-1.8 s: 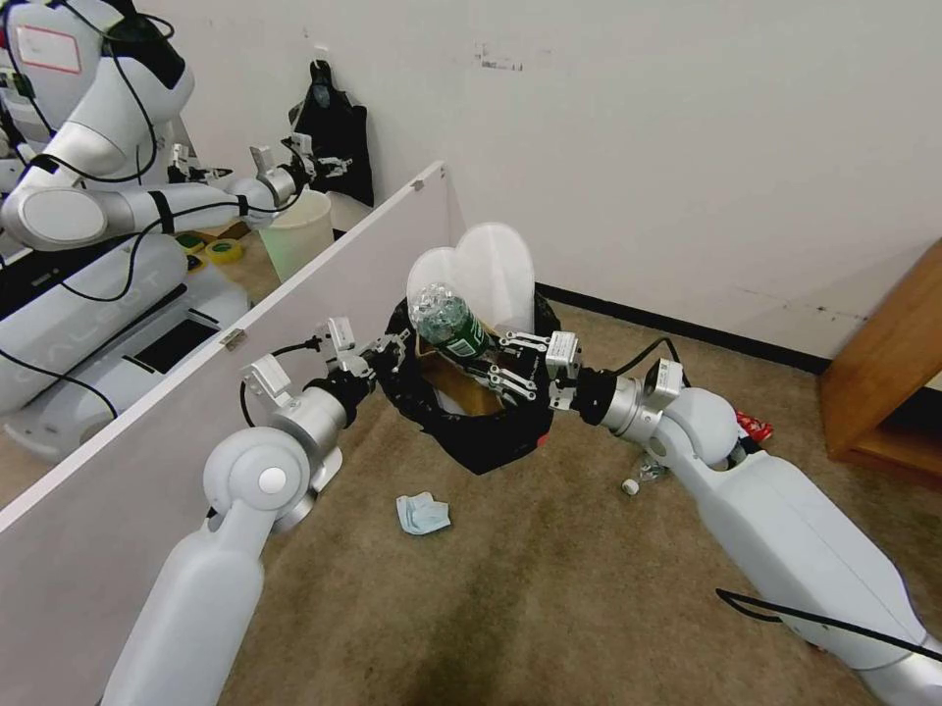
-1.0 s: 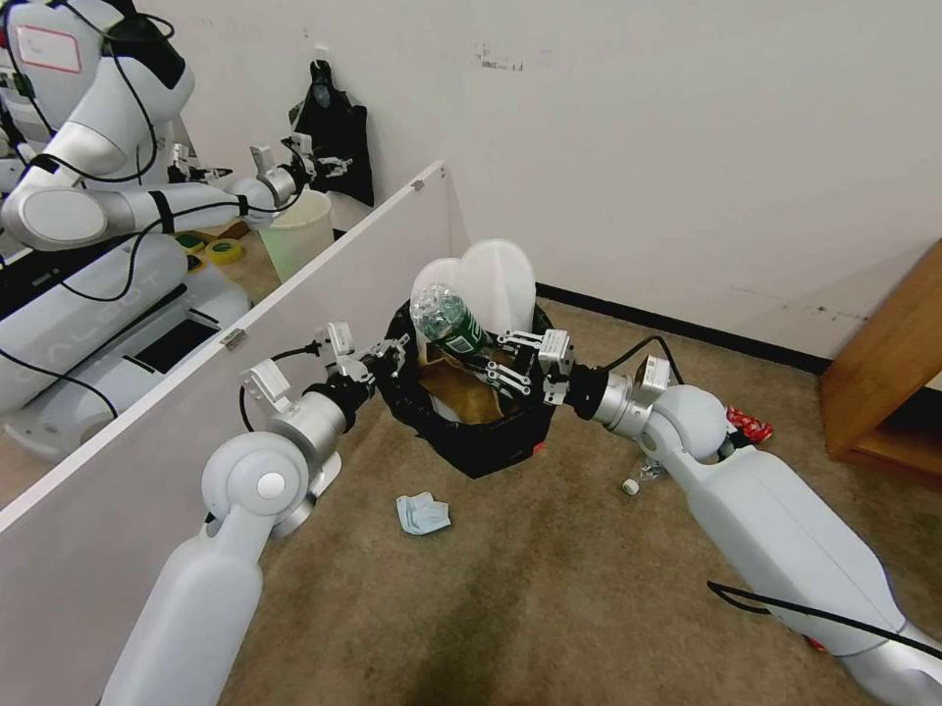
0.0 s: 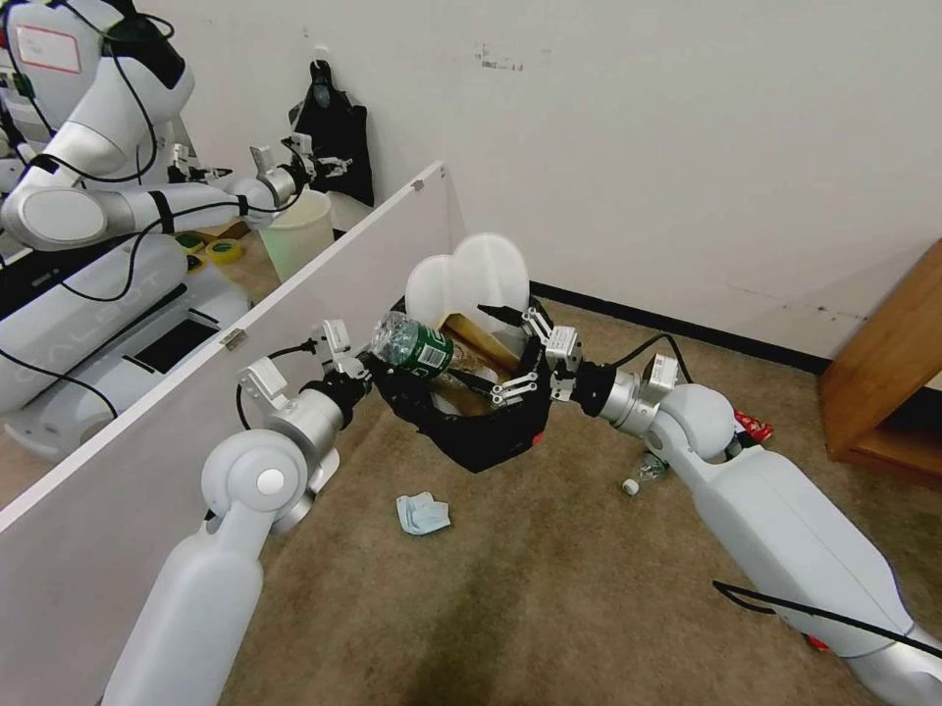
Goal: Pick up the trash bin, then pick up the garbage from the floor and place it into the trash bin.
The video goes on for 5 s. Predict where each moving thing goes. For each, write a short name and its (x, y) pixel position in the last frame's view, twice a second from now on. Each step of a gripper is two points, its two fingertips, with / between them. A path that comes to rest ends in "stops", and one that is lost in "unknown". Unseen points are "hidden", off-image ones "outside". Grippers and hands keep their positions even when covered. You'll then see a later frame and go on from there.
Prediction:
trash bin with black liner: (467, 381) (461, 372) (456, 371) (445, 365) (440, 361) (438, 359) (437, 358) stops
clear plastic bottle with green label: (422, 349) (437, 375) (442, 375) (432, 373) (441, 369) (451, 367) (457, 365) stops
robot's left gripper: (406, 327)/(407, 326) (397, 321)/(399, 320) (393, 321)/(395, 321) (383, 317)/(384, 316) (376, 311)/(378, 310) (373, 310)/(374, 309) (372, 308)/(374, 307) stops
robot's right gripper: (485, 309)/(456, 372) (496, 298)/(466, 361) (511, 259)/(477, 326) (563, 206)/(514, 264) (609, 198)/(553, 243) (614, 231)/(560, 272) (617, 234)/(563, 273) (586, 301)/(540, 336) (580, 340)/(537, 373) (588, 338)/(544, 368) (591, 333)/(548, 363)

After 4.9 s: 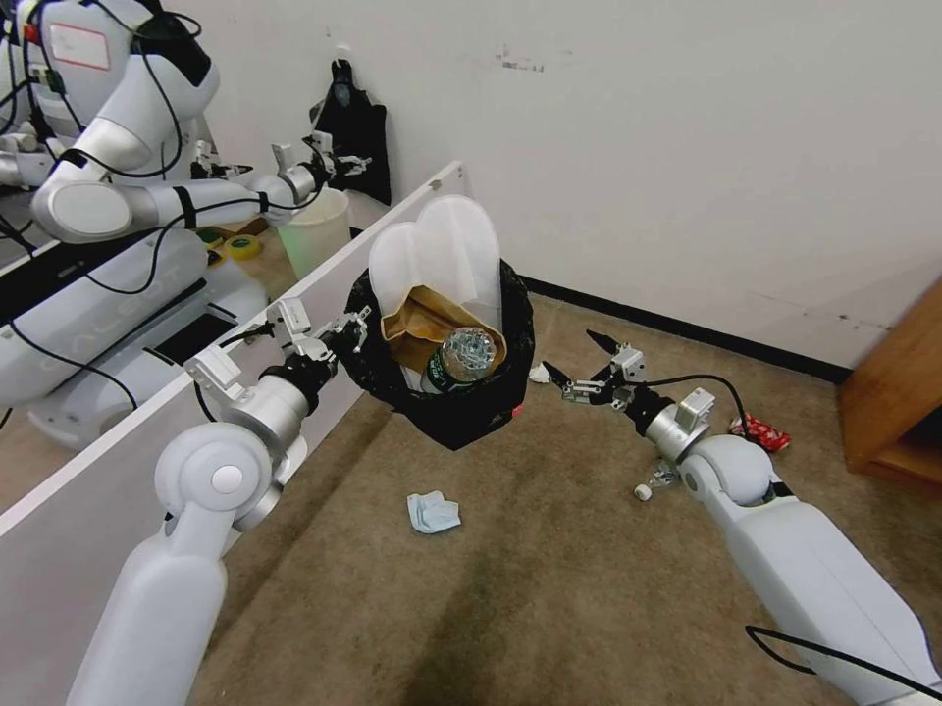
light blue face mask: (433, 512) (434, 512) (438, 511) (445, 510) (448, 510) (476, 510) stops
robot's right gripper: (591, 333)/(547, 364) (591, 332)/(547, 363) (591, 332)/(547, 362) (591, 335)/(548, 366) (592, 337)/(549, 366) (593, 337)/(551, 366) (592, 343)/(550, 371) (565, 391)/(528, 420) (544, 422)/(510, 454) (526, 443)/(495, 475) (505, 461)/(477, 495)

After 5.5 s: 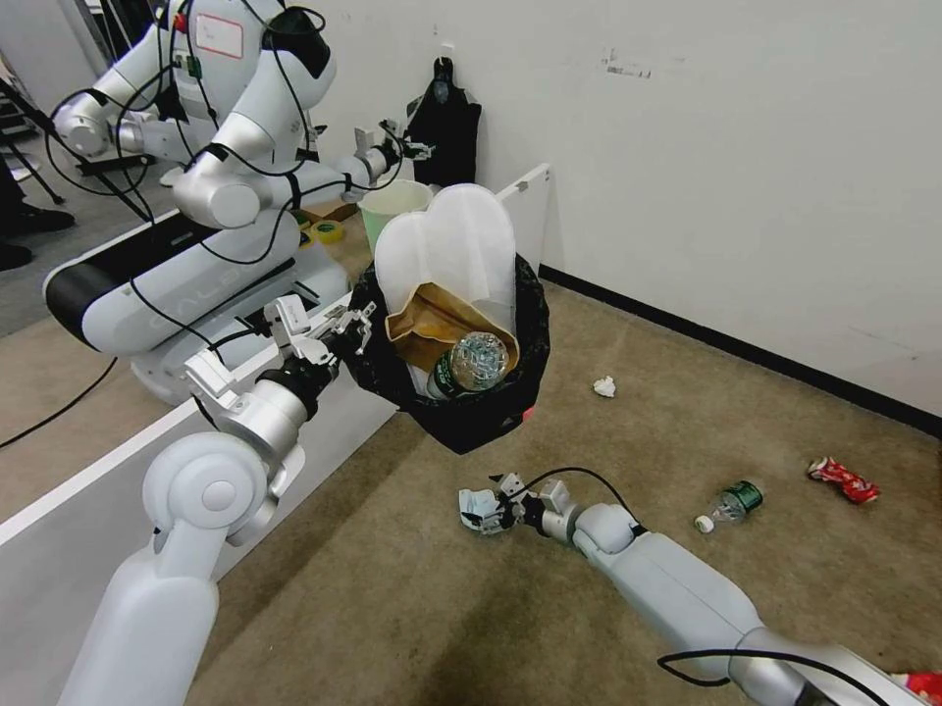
light blue face mask: (483, 510) (483, 510) (483, 510) (483, 510) (483, 510) (483, 510) (482, 509) (477, 502) (491, 474) (548, 427) (561, 389)
robot's right gripper: (494, 477)/(466, 513) (497, 484)/(469, 518) (500, 490)/(472, 523) (494, 492)/(467, 526) (494, 495)/(467, 530) (495, 494)/(468, 528) (493, 499)/(473, 526) (483, 511)/(477, 519) (487, 484)/(487, 484) (528, 421)/(527, 422) (554, 396)/(554, 396)

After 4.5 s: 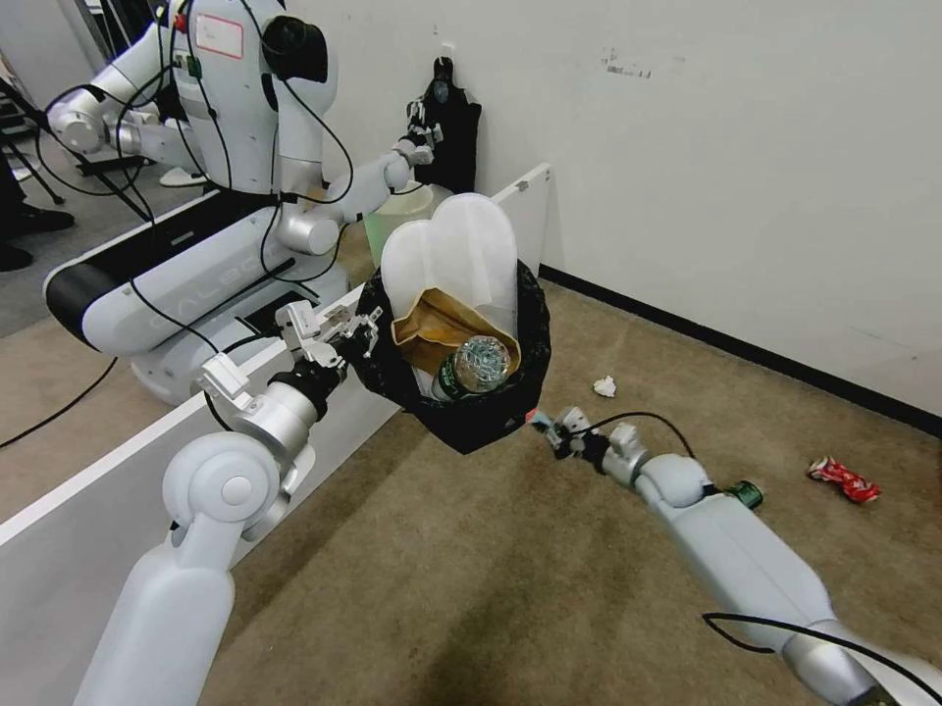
trash bin with black liner: (453, 353) (448, 354) (443, 358) (439, 364) (442, 370) (449, 377) (456, 383) (462, 386) (469, 391) (477, 397) (481, 397)
clear plastic bottle with green label: (473, 369) (467, 370) (463, 374) (459, 379) (463, 384) (470, 388) (478, 392) (486, 393) (492, 399) (497, 407) (500, 410)
light blue face mask: (548, 427) (561, 389) (579, 341) (586, 293) (565, 276) (531, 278) (501, 284) (490, 306) (482, 318) stops
robot's left gripper: (385, 301)/(386, 301) (378, 300)/(380, 299) (376, 304)/(378, 303) (370, 311)/(372, 310) (371, 321)/(373, 320) (384, 336)/(386, 336) (399, 333)/(400, 332) (405, 334)/(407, 333) (405, 337)/(407, 336) (413, 343)/(415, 342) (419, 344)/(421, 343)
robot's right gripper: (528, 421)/(527, 422) (554, 396)/(554, 396) (581, 346)/(581, 346) (588, 307)/(588, 308) (565, 269)/(565, 269) (518, 274)/(518, 274) (496, 297)/(496, 297) (486, 321)/(486, 321) (481, 327)/(480, 327) stops

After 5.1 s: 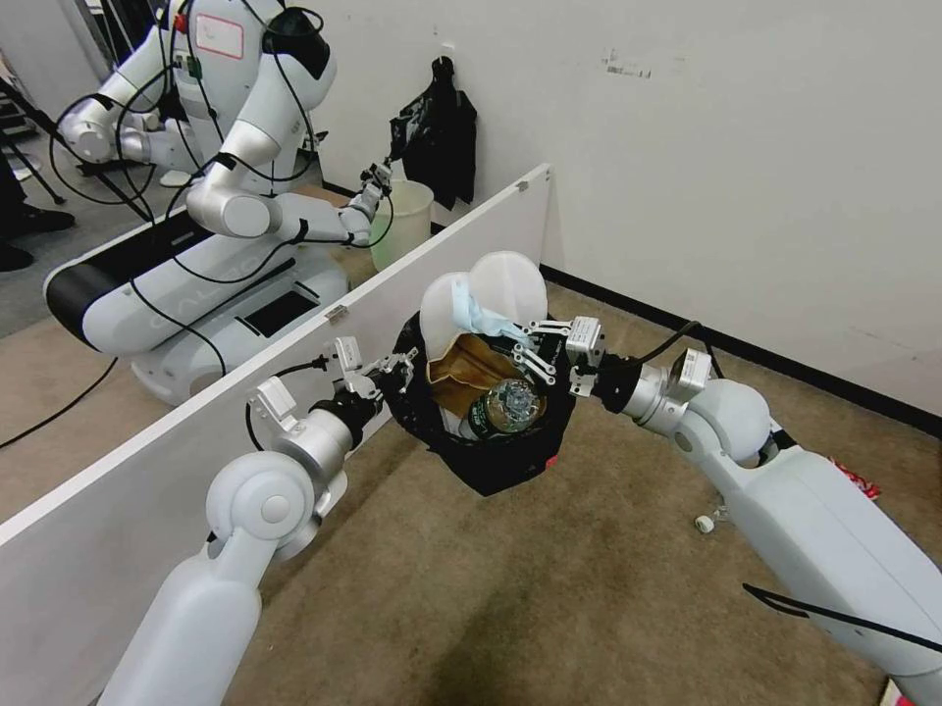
trash bin with black liner: (481, 397) (478, 395) (472, 392) (469, 392) (462, 388) (454, 382) (449, 379) (446, 378) (445, 374) stops
clear plastic bottle with green label: (500, 410) (492, 410) (484, 408) (480, 409) (474, 404) (468, 398) (463, 396) (461, 396) (459, 393) stops
light blue face mask: (486, 315) (494, 325) (501, 344) (498, 351) (514, 370) (507, 362) (501, 359) (499, 358) (497, 355) stops
robot's left gripper: (419, 343)/(421, 343) (415, 342)/(417, 341) (410, 341)/(412, 340) (408, 342)/(409, 341) (399, 338)/(401, 337) (390, 332)/(391, 331) (385, 328)/(387, 327) (382, 328)/(384, 328) (379, 325)/(381, 324) stops
robot's right gripper: (481, 323)/(478, 331) (491, 299)/(471, 343) (506, 285)/(473, 353) (512, 272)/(477, 340) (556, 221)/(509, 283) (647, 179)/(583, 219) (723, 161)/(651, 169) (725, 211)/(658, 208) (708, 298)/(645, 283) (718, 369)/(661, 339) (727, 403)/(674, 367)

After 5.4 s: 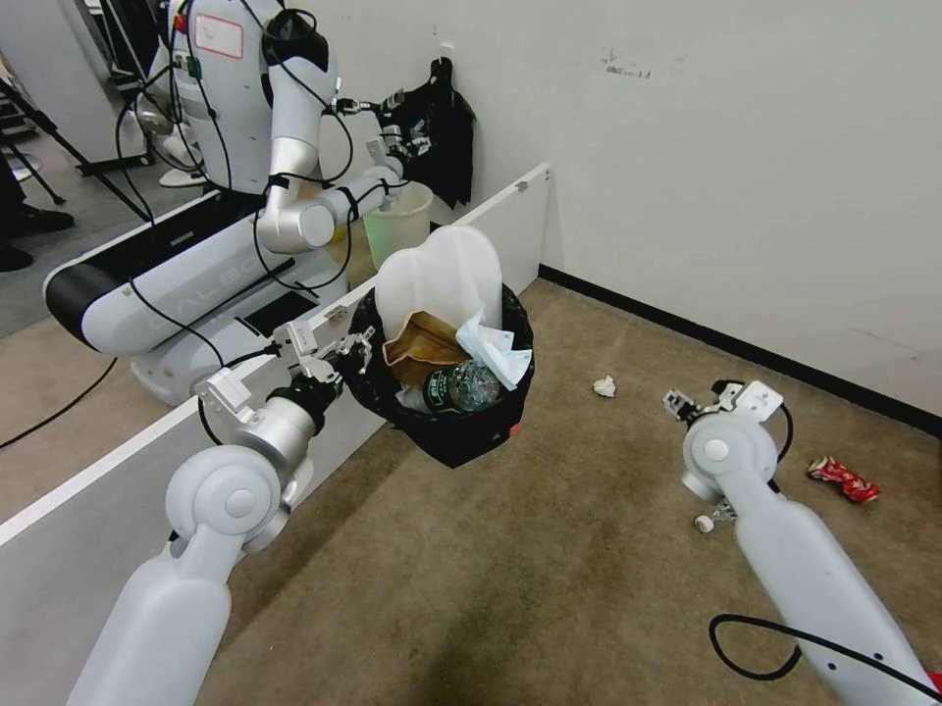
robot's right gripper: (727, 431)/(677, 395) (727, 478)/(679, 440) (733, 492)/(686, 455) (739, 487)/(694, 450) (754, 496)/(710, 459) (758, 509)/(714, 473) (762, 518)/(719, 481) (745, 529)/(703, 492) (744, 537)/(702, 500) (732, 543)/(690, 507) (719, 533)/(696, 513)

